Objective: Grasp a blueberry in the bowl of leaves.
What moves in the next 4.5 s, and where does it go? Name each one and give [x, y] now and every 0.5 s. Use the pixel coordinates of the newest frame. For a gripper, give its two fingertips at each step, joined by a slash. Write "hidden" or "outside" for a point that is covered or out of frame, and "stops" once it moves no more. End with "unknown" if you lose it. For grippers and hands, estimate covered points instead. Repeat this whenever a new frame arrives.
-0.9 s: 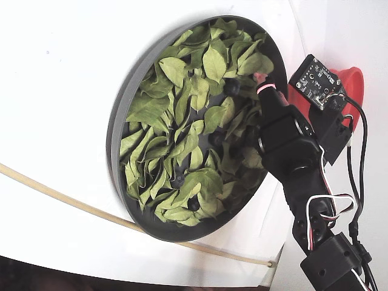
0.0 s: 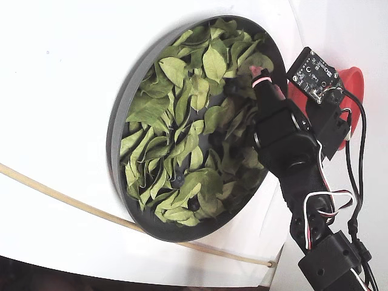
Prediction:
gripper: [273, 84]/[269, 78] [260, 87]/[254, 79] [256, 85]/[249, 76] [256, 85]/[249, 76] [248, 88]/[241, 79] [240, 92]/[232, 84] [240, 90]/[235, 84] [241, 90]/[238, 86] [242, 91]/[238, 87] [263, 90]/[260, 86]

